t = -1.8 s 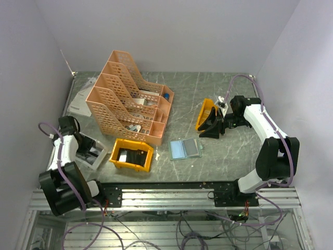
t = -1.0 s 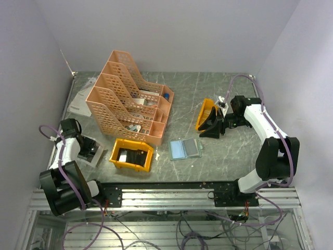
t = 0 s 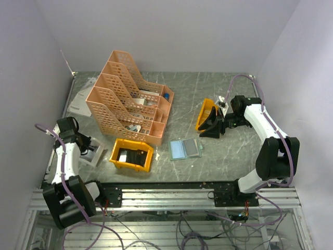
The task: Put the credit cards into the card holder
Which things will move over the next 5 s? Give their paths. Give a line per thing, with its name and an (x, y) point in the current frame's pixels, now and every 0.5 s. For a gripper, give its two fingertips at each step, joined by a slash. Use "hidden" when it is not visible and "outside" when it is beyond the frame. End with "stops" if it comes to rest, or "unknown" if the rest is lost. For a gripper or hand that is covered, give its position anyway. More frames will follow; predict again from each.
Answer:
grey credit card with black stripe: (90, 148) (90, 148) (88, 145) (82, 138) (88, 128) (102, 115) (118, 105) (168, 113) (182, 121) (185, 121) (186, 123)
robot's left gripper: (88, 145)/(88, 144) (89, 143)/(89, 142) (90, 144)/(90, 144) (83, 143)/(83, 143) (90, 131)/(90, 131) (108, 127)/(108, 127) (102, 107)/(102, 107) (172, 118)/(172, 118) (178, 128)/(178, 128) (184, 125)/(184, 125) (185, 127)/(185, 127)
robot's right gripper: (200, 135)/(198, 129) (200, 135)/(198, 129) (200, 135)/(198, 129) (200, 135)/(199, 129) (200, 135)/(199, 128) (202, 129)/(202, 122) (201, 122)/(202, 115) (201, 123)/(202, 117) (200, 129)/(199, 122) (190, 133)/(188, 129) (189, 129)/(188, 127)

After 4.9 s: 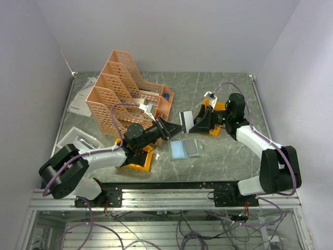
grey credit card with black stripe: (186, 122) (185, 124) (184, 127) (183, 128) (183, 129) (180, 135) (179, 151) (180, 152) (180, 151) (180, 149) (180, 147)
robot's left gripper: (185, 127)/(185, 127) (182, 128)/(184, 129) (180, 124)/(182, 124) (180, 124)/(180, 124) (179, 124)/(179, 124) (176, 126)/(176, 126) (175, 148)/(175, 148) (175, 148)/(175, 148) (175, 146)/(175, 146) stops
robot's right gripper: (189, 130)/(187, 127) (187, 131)/(187, 130) (186, 134)/(186, 133) (185, 135)/(185, 134) (185, 135)/(184, 135) (186, 131)/(186, 126) (200, 133)/(200, 132) (198, 141)/(199, 139) (198, 143)/(199, 141) stops

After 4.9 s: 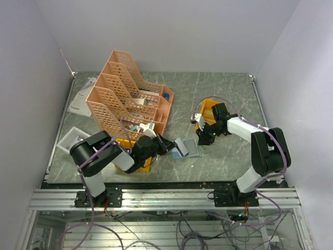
grey credit card with black stripe: (181, 147) (180, 147) (180, 147) (180, 147) (180, 148) (180, 148) (181, 148) (179, 148) (178, 148) (180, 152) (176, 139)
robot's left gripper: (177, 144)/(177, 144) (178, 143)/(178, 143) (175, 143)/(175, 143) (176, 143)/(176, 143) (175, 144)/(175, 144) (176, 144)/(176, 144) (176, 145)/(176, 145) (174, 145)/(174, 145) (174, 144)/(174, 144) (175, 147)/(175, 147) (171, 138)/(171, 138)

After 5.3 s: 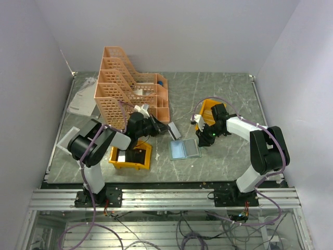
grey credit card with black stripe: (174, 131) (178, 142) (179, 143) (181, 145) (182, 146) (182, 146) (181, 146) (181, 147) (183, 147) stops
robot's left gripper: (170, 128)/(170, 128) (174, 138)/(174, 138) (177, 142)/(177, 142) (177, 141)/(177, 141) (178, 143)/(178, 143) (178, 143)/(178, 143) (177, 143)/(177, 143) (177, 143)/(177, 143) (179, 144)/(179, 144) stops

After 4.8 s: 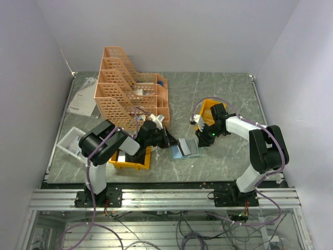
robot's left gripper: (180, 144)/(180, 144) (179, 145)/(179, 145) (180, 145)/(180, 145) (178, 147)/(179, 146) (180, 147)/(181, 147) (181, 147)/(182, 147) (182, 146)/(183, 146) (184, 146)/(186, 146) stops
robot's right gripper: (199, 146)/(200, 143) (199, 146)/(200, 143) (199, 146)/(200, 144) (199, 146)/(200, 144) (199, 146)/(200, 144) (199, 146)/(199, 144) (198, 146)/(199, 144) (198, 146)/(199, 144) (198, 141)/(200, 135) (180, 155)/(180, 155) (179, 154)/(179, 153)

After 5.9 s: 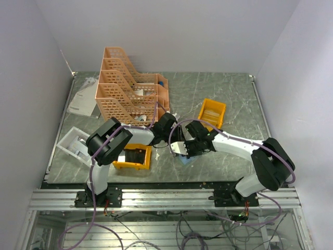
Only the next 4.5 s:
robot's left gripper: (185, 146)/(188, 146) (182, 146)/(186, 145) (180, 148)/(180, 148) (182, 152)/(182, 152) (183, 153)/(183, 153) (184, 153)/(184, 153) (184, 153)/(184, 153) (186, 151)/(186, 151) stops
robot's right gripper: (188, 153)/(188, 152) (192, 148)/(191, 147) (187, 151)/(187, 150) (187, 154)/(187, 153) (189, 151)/(189, 150) (188, 149)/(188, 146) (196, 137)/(197, 135) (205, 141)/(206, 140) (205, 144)/(206, 143) (204, 144)/(205, 144)

